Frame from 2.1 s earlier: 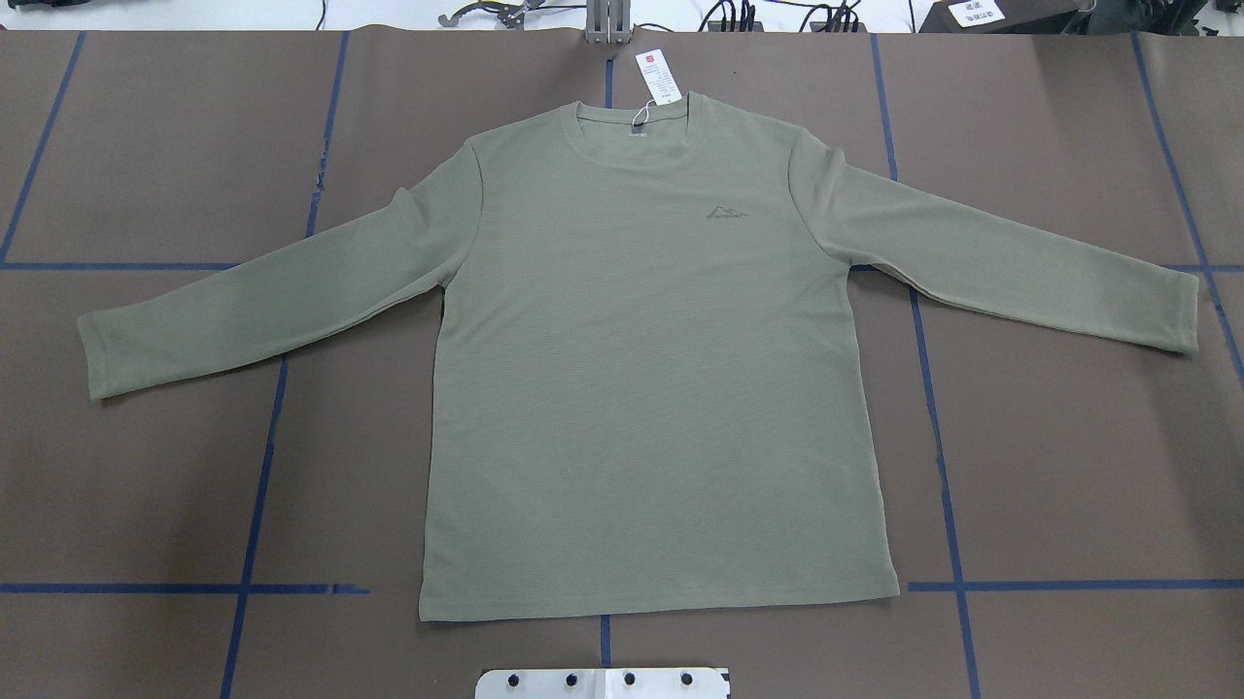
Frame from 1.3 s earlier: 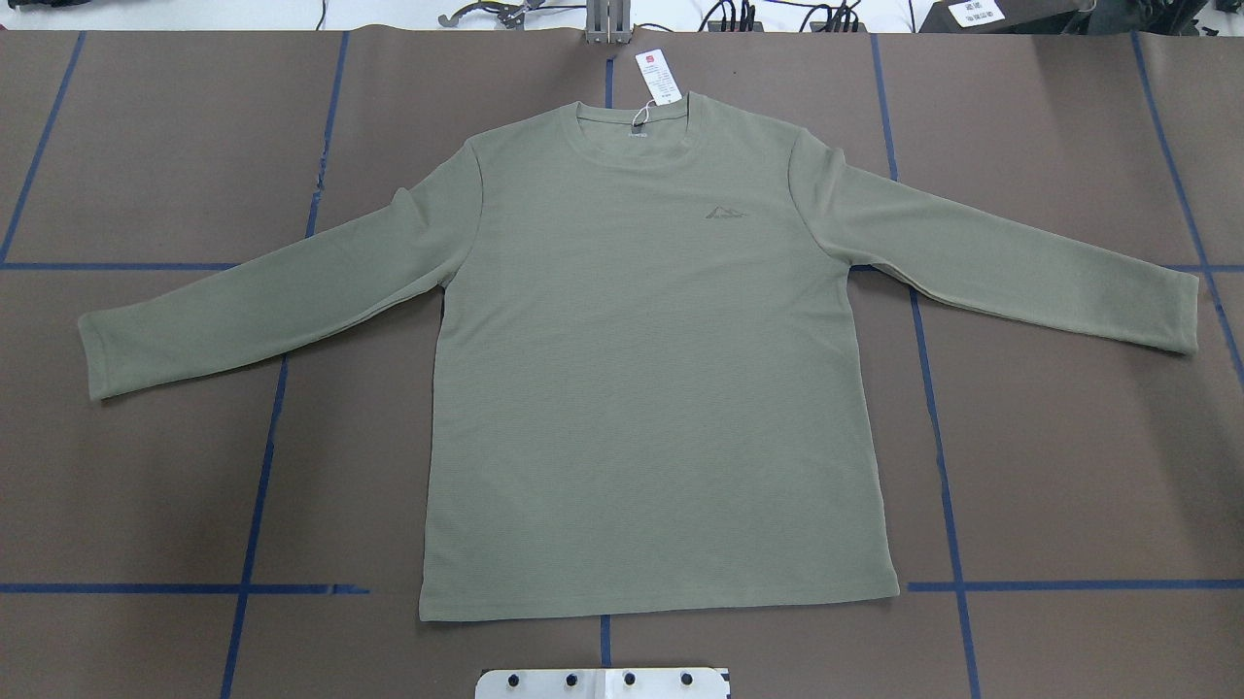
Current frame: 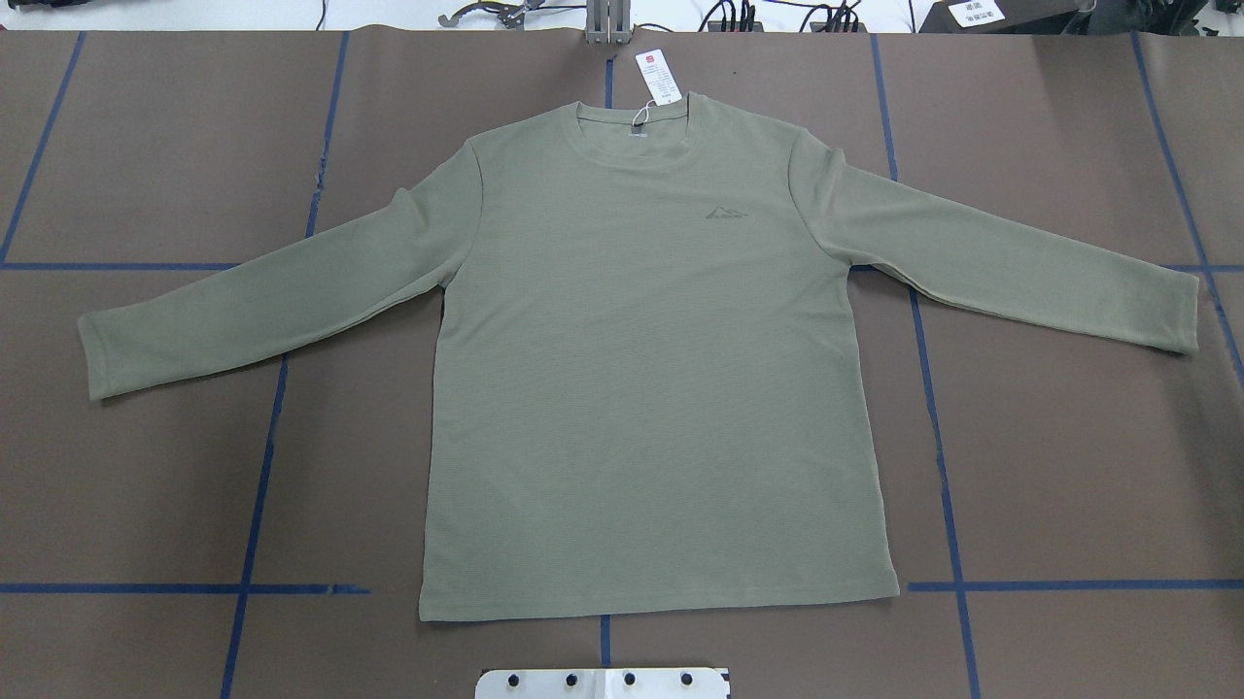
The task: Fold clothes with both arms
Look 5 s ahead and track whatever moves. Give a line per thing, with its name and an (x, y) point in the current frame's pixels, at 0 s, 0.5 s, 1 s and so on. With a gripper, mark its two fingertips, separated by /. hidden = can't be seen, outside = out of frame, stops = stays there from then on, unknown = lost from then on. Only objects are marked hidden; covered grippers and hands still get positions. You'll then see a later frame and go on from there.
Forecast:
robot's right gripper: outside (1191, 248)/outside (1181, 280)/(1236, 273) (1169, 281)/(1217, 274) (1162, 278)/(1203, 271) (1166, 283)/(1205, 277) (1166, 284)/(1204, 278) (1163, 285)/(1197, 280) stops

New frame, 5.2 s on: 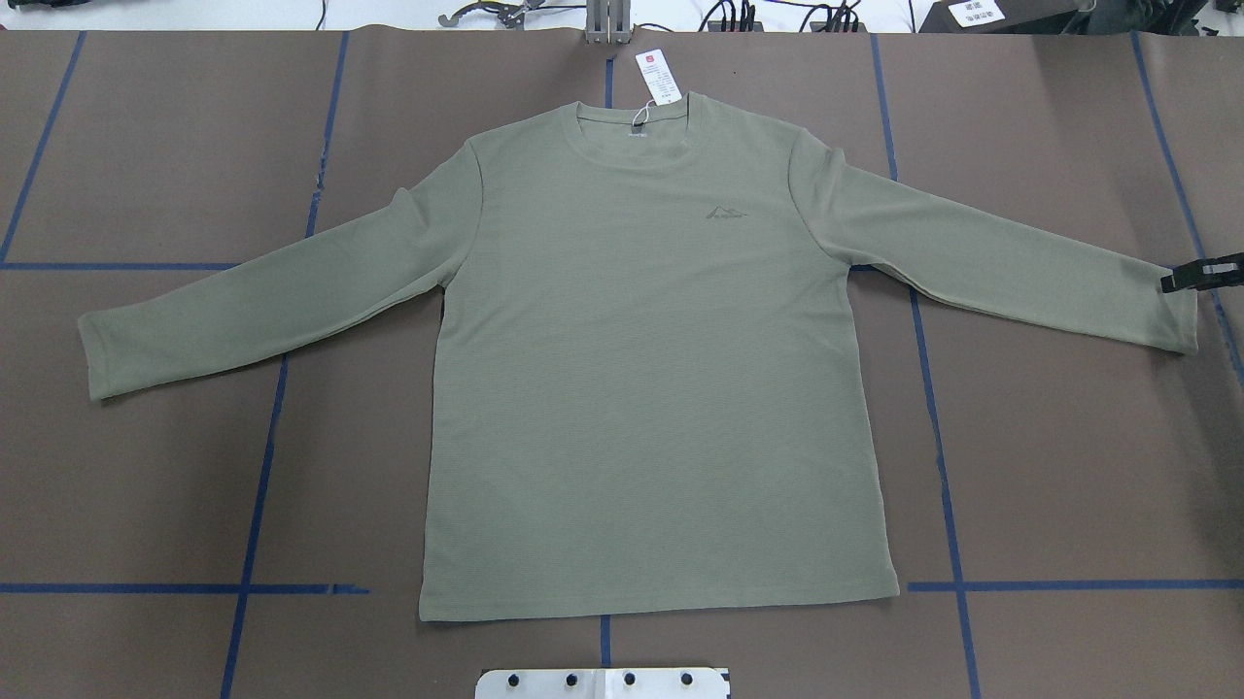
robot's right gripper: (1161, 285)/(1190, 283) (1172, 284)/(1176, 284) (1169, 283)/(1191, 282) (1165, 283)/(1201, 281) (1167, 283)/(1200, 282) (1166, 278)/(1197, 277) (1176, 273)/(1178, 273) (1171, 261)/(1171, 261) (1174, 222)/(1175, 222) (1118, 168)/(1118, 168) (855, 140)/(855, 140)

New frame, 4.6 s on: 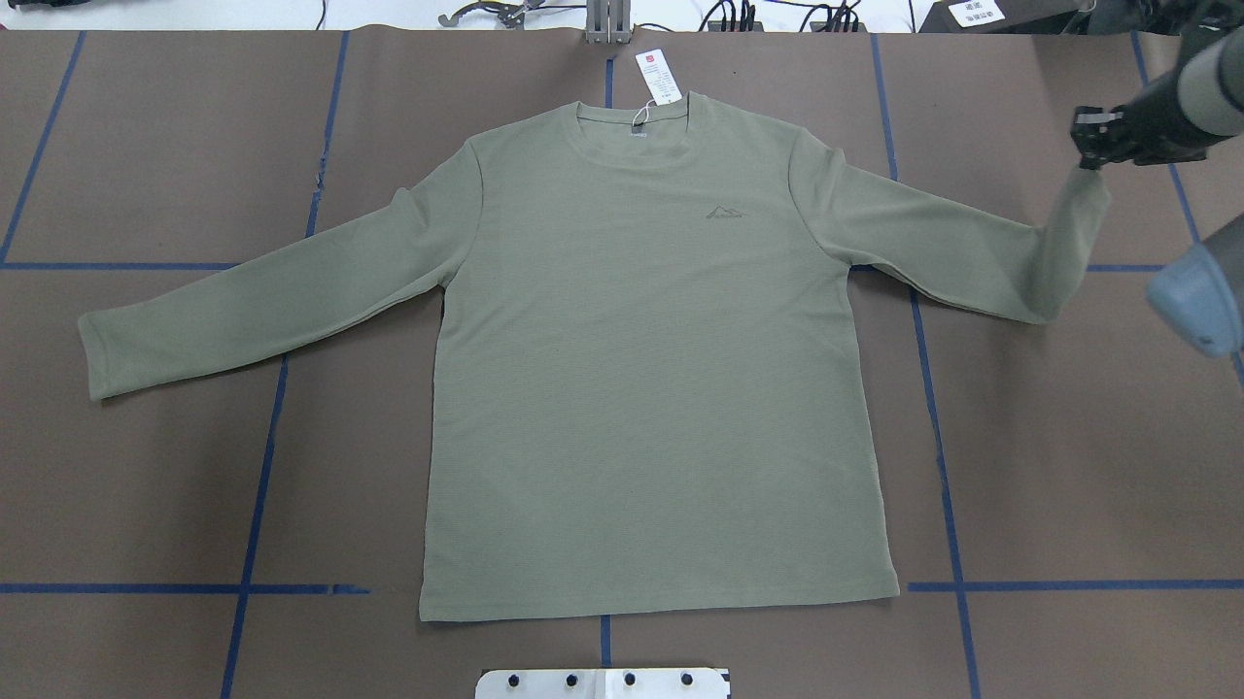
green long-sleeve shirt: (638, 355) (622, 357) (612, 359) stops
robot's left gripper: outside outside outside outside outside outside outside outside (11, 305)/(68, 352) (44, 366)/(93, 413) (76, 375)/(116, 415)
robot's right gripper: (1078, 162)/(1078, 162) (806, 128)/(807, 128) (621, 114)/(621, 114) (526, 165)/(526, 165) (499, 175)/(500, 175) (447, 155)/(488, 168) (456, 97)/(533, 115) (636, 56)/(716, 61) (895, 80)/(974, 71) (963, 108)/(1043, 96) (966, 108)/(1046, 97)

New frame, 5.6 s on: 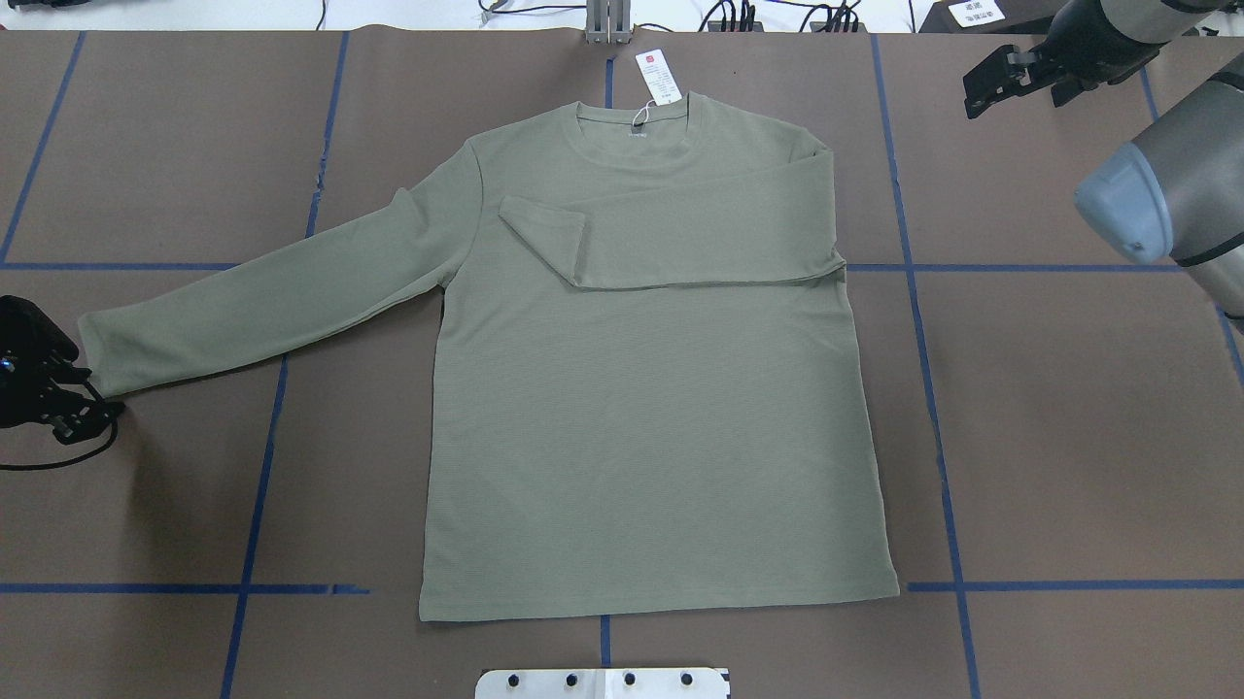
green long-sleeve shirt: (606, 363) (610, 362) (613, 362) (622, 361) (636, 362) (647, 365) stops
robot's left gripper: (89, 378)/(118, 408) (108, 389)/(109, 390) (137, 305)/(138, 306) (260, 153)/(260, 154) (478, 94)/(479, 94) (664, 140)/(665, 140) (747, 212)/(749, 213) (741, 237)/(797, 261) (627, 242)/(703, 274) (424, 327)/(503, 348) (391, 513)/(458, 514)
robot's right gripper: (969, 111)/(1049, 99) (970, 112)/(1049, 100) (975, 119)/(1054, 107) (986, 130)/(1066, 119) (994, 133)/(1074, 122) (1003, 127)/(1083, 118) (1008, 128)/(1089, 119) (1007, 127)/(1088, 118) (971, 152)/(1052, 146) (891, 308)/(969, 319) (888, 466)/(960, 485)

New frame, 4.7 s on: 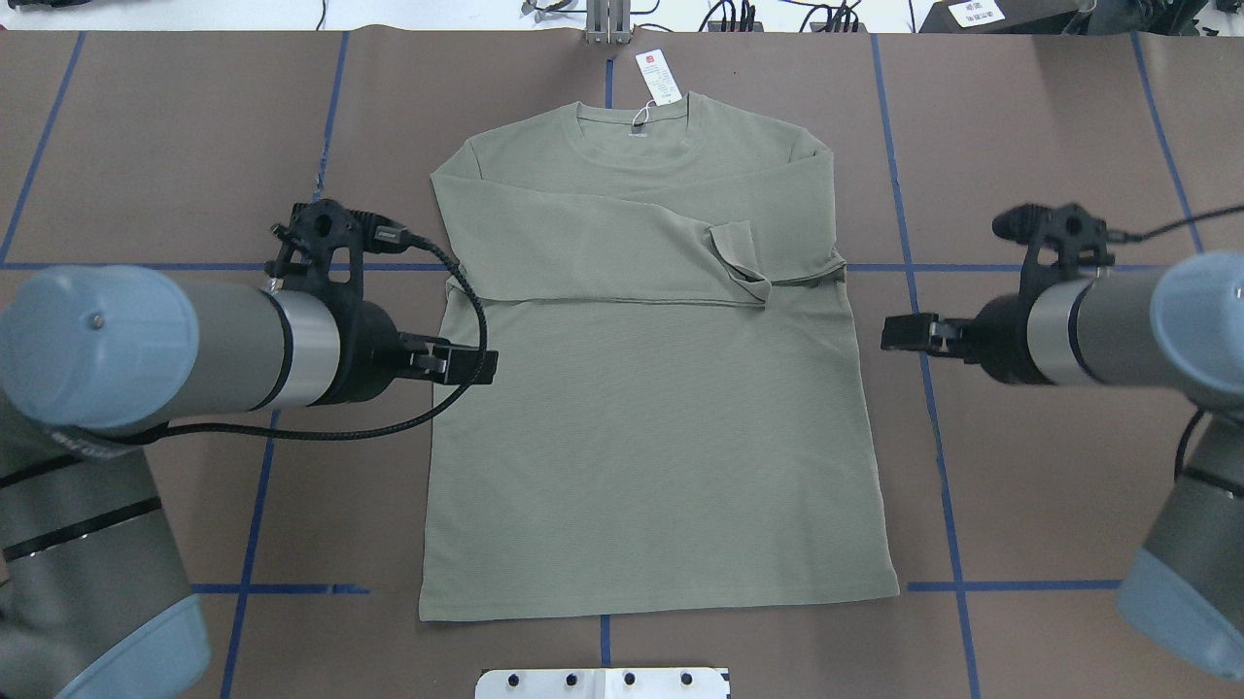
robot's left gripper: (403, 412)/(478, 421) (400, 588)/(448, 583) (415, 631)/(462, 625) (430, 630)/(466, 626) (424, 622)/(460, 617) (425, 619)/(457, 614) (412, 615)/(452, 611) (414, 614)/(453, 610) (430, 611)/(453, 609) (439, 595)/(440, 595) (440, 565)/(440, 565)
robot's right gripper: (881, 398)/(955, 413) (888, 488)/(960, 509) (885, 491)/(957, 512) (884, 489)/(957, 510) (884, 489)/(956, 510) (883, 489)/(955, 510) (883, 489)/(955, 510) (882, 489)/(955, 510) (882, 489)/(954, 510) (888, 489)/(959, 513) (882, 509)/(950, 540)

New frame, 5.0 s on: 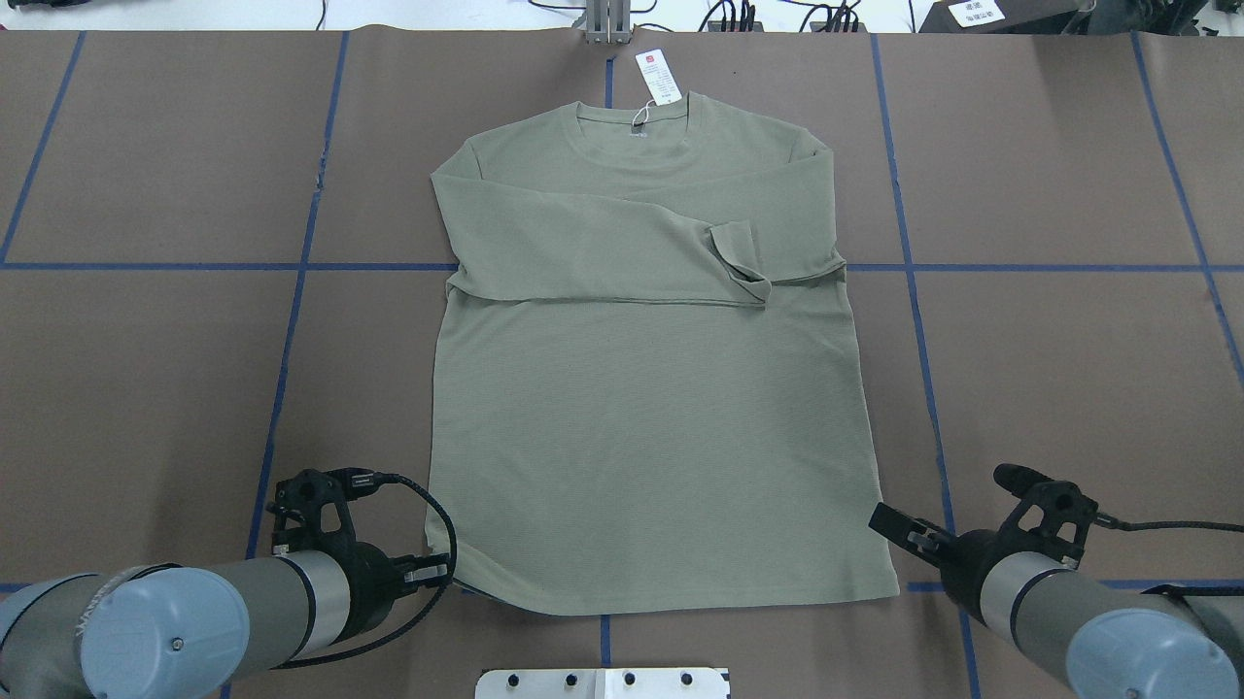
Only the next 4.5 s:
green long-sleeve shirt: (653, 365) (653, 365) (653, 365) (653, 365) (654, 366) (658, 396) (656, 395) (648, 320) (646, 294) (647, 285)
robot's left gripper: (440, 564)/(440, 564) (441, 555)/(441, 555) (440, 554)/(441, 554) (440, 554)/(440, 554) (440, 555)/(441, 555) (399, 607)/(400, 606) (431, 532)/(432, 532) (418, 280)/(418, 280) (404, 171)/(405, 171) (437, 158)/(438, 158)
robot's right gripper: (880, 509)/(947, 541) (838, 539)/(898, 566) (848, 552)/(906, 575) (856, 560)/(891, 575) (876, 572)/(879, 574) (923, 594)/(927, 595) (923, 528)/(927, 530) (849, 320)/(853, 321) (841, 191)/(845, 192) (826, 161)/(830, 162)

